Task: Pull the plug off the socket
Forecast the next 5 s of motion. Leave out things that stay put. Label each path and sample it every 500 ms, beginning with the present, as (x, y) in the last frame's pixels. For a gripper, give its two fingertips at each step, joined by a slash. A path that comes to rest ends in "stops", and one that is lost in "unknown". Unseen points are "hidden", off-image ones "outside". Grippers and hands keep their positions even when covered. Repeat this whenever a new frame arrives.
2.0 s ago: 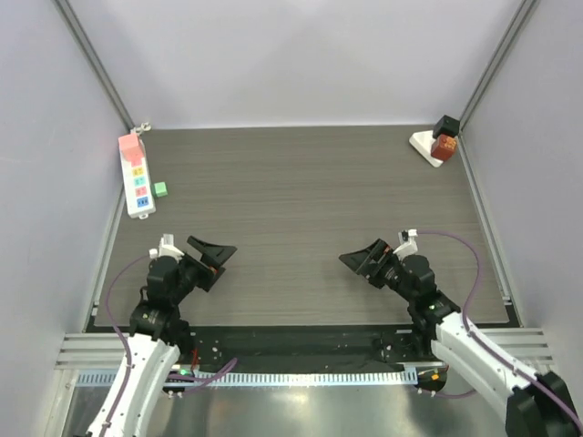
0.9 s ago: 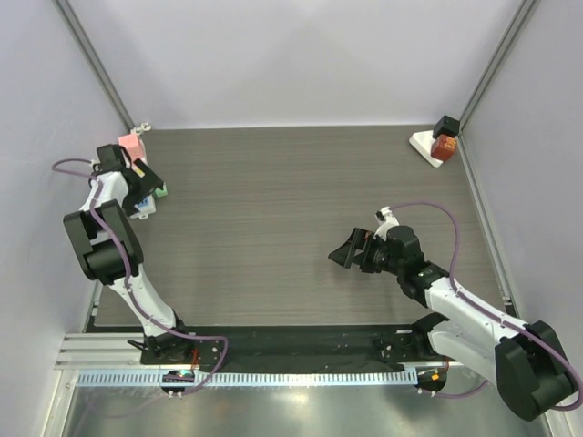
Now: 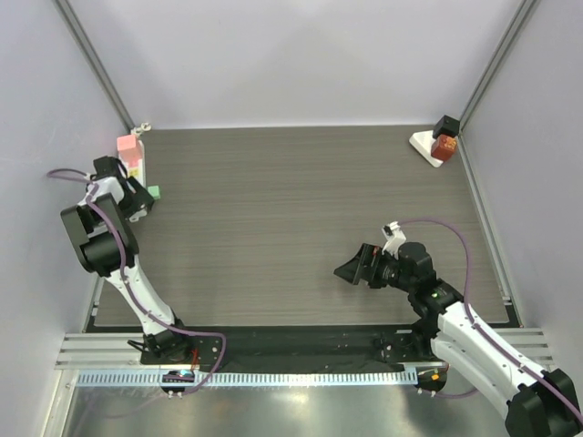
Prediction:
white power strip: (134, 178) (135, 178) (137, 178) (137, 178) (137, 178) (137, 178) (137, 178) (137, 178) (140, 183) (152, 200) (181, 213)
pink cube plug: (128, 147) (128, 147) (129, 145) (130, 147) (130, 147) (130, 147) (130, 147) (130, 147) (131, 149) hidden (168, 177)
small green plug: (153, 192) (155, 190) hidden (160, 190) (160, 190) (160, 189) (160, 189) (162, 190) (164, 193) (178, 208) (209, 220)
robot's left gripper: (127, 227)/(150, 209) (130, 218)/(155, 203) (154, 212)/(167, 207) (145, 198)/(173, 187) (126, 197)/(155, 188) (122, 204)/(151, 196) (127, 205)/(156, 200) (131, 203)/(154, 199) (136, 211)/(158, 205) (154, 227)/(176, 219) (183, 242)/(205, 233)
robot's right gripper: (335, 271)/(355, 273) (335, 271)/(354, 273) (335, 270)/(354, 273) (335, 270)/(354, 273) (331, 272)/(350, 274) (331, 271)/(348, 271) (331, 267)/(348, 268) (331, 268)/(348, 269) (330, 268)/(348, 271) (326, 260)/(345, 265) (302, 246)/(322, 249)

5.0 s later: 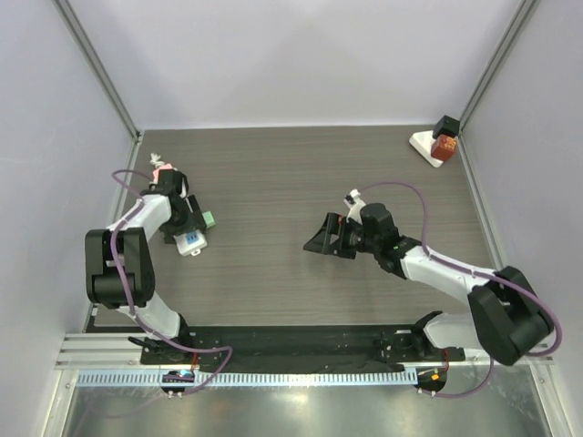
white power strip: (179, 213) (208, 221) (209, 225) (209, 225) (209, 225) (209, 225) (209, 225) (216, 223) (233, 222) stops
pink cube plug: (166, 177) (204, 181) (205, 186) (205, 186) (205, 186) (205, 186) (205, 186) (212, 184) (227, 183) (231, 183) (232, 183)
small green plug: (208, 219) (235, 234) (235, 238) (235, 239) (235, 239) (235, 239) (235, 239) (241, 238) (256, 238) (259, 238) (267, 238)
robot's left gripper: (181, 241)/(203, 232) (202, 250)/(226, 245) (198, 243)/(229, 235) (198, 226)/(226, 216) (200, 224)/(226, 217) (195, 230)/(224, 223) (199, 232)/(223, 228) (203, 232)/(227, 226) (226, 232)/(248, 226) stops
robot's right gripper: (305, 247)/(324, 250) (278, 231)/(297, 233) (277, 232)/(297, 233) (277, 237)/(296, 237) (274, 242)/(292, 244) (261, 229)/(279, 230) (261, 240)/(278, 241) (257, 246)/(269, 247) (251, 244)/(263, 247) (257, 240)/(264, 243) (266, 238)/(269, 241)

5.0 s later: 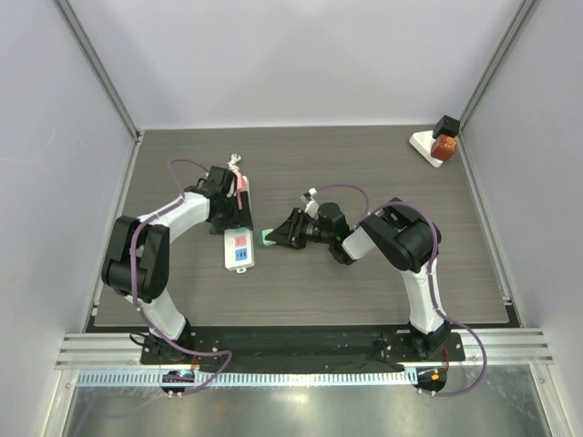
small green plug: (268, 238) (288, 227) (303, 230) (313, 228) (313, 228) (313, 228) (313, 228) hidden (313, 228) stops
robot's left gripper: (228, 232)/(250, 227) (222, 232)/(245, 227) (221, 233)/(244, 228) (220, 234)/(244, 230) (219, 230)/(244, 227) (217, 229)/(247, 226) (214, 181)/(243, 175) (215, 195)/(244, 191) (222, 200)/(247, 197) stops
robot's right gripper: (267, 237)/(271, 240) (287, 227)/(292, 230) (303, 231)/(309, 233) (304, 220)/(325, 226) (307, 222)/(330, 226) (307, 222)/(329, 227) (303, 223)/(328, 222) (279, 235)/(302, 233) (256, 256)/(278, 253) (232, 241)/(254, 239) (230, 242)/(250, 242)

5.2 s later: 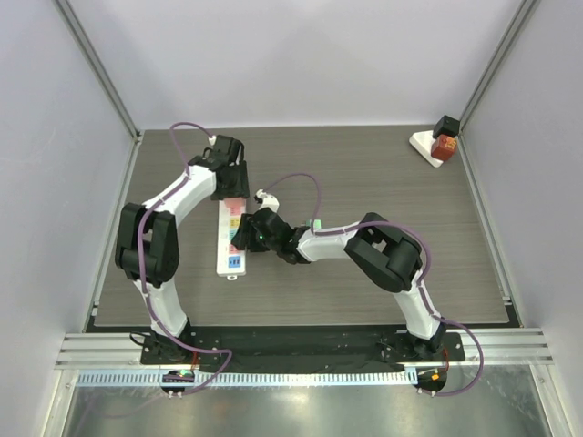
white power strip: (232, 229) (226, 229) (219, 229) (225, 230) (236, 230) (236, 230) (234, 230) (227, 230) (230, 238) (235, 240) (238, 241)
pink cube plug: (232, 190) (226, 190) (219, 189) (226, 189) (236, 189) (239, 188) (241, 187) hidden hidden hidden (291, 191)
robot's left gripper: (226, 198)/(245, 196) (222, 199)/(240, 197) (213, 198)/(231, 195) (218, 198)/(236, 195) (229, 197)/(247, 195) (229, 196)/(248, 195) (232, 191)/(251, 190) (212, 185)/(232, 183) (211, 181)/(232, 179) (245, 186)/(262, 186) (284, 199)/(296, 195)
robot's right gripper: (233, 242)/(247, 242) (231, 242)/(242, 243) (227, 240)/(236, 242) (230, 240)/(240, 243) (229, 231)/(241, 232) (237, 221)/(244, 224) (236, 221)/(240, 224) (227, 222)/(232, 225) (226, 229)/(241, 231) (252, 238)/(278, 239) (303, 228)/(331, 229)

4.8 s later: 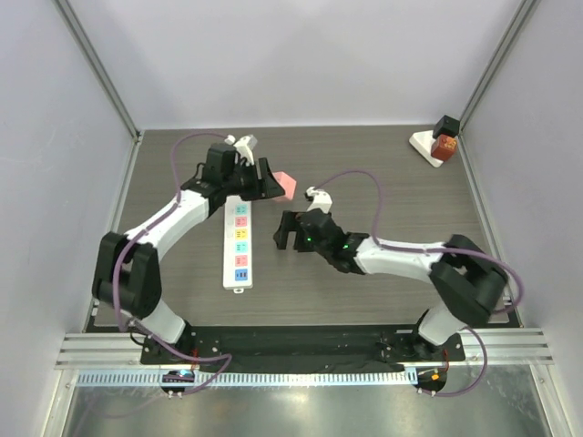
pink cube plug: (282, 187) (301, 196) stops
white triangular socket: (431, 147) (431, 147) (431, 147) (431, 147) (431, 147) (431, 147) (431, 147) (431, 147) (430, 145) (425, 155) (414, 177)
red-brown cube plug: (444, 147) (444, 147) (444, 147) (444, 147) (444, 147) (444, 147) (444, 147) (444, 147) (442, 147) (435, 158) (424, 182)
black cube plug: (446, 127) (446, 127) (446, 127) (446, 127) (446, 127) (446, 127) (446, 127) (446, 127) (446, 127) (441, 138) (432, 160)
robot's left gripper: (270, 193)/(284, 191) (293, 202)/(303, 196) (294, 204)/(303, 196) (290, 206)/(305, 192) (266, 191)/(285, 177) (260, 188)/(279, 174) (275, 196)/(290, 185) (282, 195)/(295, 185) stops
robot's right gripper: (276, 235)/(304, 235) (328, 231)/(357, 234) (332, 233)/(361, 237) (330, 235)/(359, 239) (342, 218)/(372, 226) (402, 178)/(430, 196) (430, 152)/(455, 167) (432, 138)/(457, 149) (430, 142)/(449, 150) (430, 143)/(447, 150) (415, 179)/(432, 188)

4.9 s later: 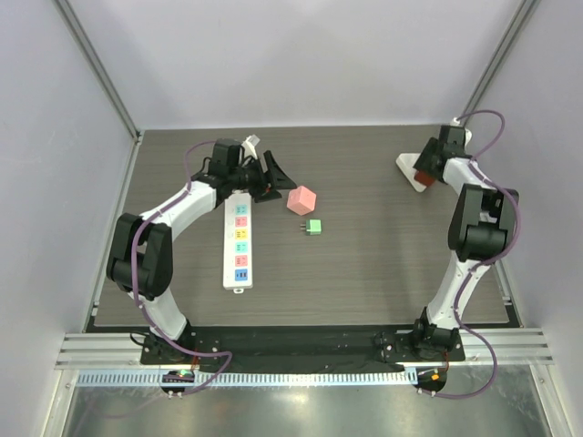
white triangular socket: (417, 168) (401, 214) (389, 245) (387, 249) stops
red-brown cube plug: (427, 173) (412, 221) (400, 254) (398, 258) stops
black cube plug: (435, 151) (420, 197) (409, 228) (407, 233) (407, 233) (407, 233) (407, 233) (407, 233) (411, 234) stops
robot's left gripper: (283, 195)/(296, 186) (309, 209)/(325, 204) (354, 231)/(374, 228) (358, 239)/(380, 235) (356, 244)/(377, 246) (363, 240)/(388, 249) (362, 243)/(383, 244) (367, 241)/(381, 239) (372, 240)/(381, 238) stops
robot's right gripper: (419, 168)/(436, 177) (401, 223)/(419, 233) (392, 248)/(410, 259) (388, 246)/(413, 263) (405, 226)/(431, 247) (403, 225)/(428, 246) (394, 243)/(419, 263) (388, 253)/(411, 271) (388, 252)/(410, 269) (392, 256)/(410, 270) (392, 256)/(409, 269)

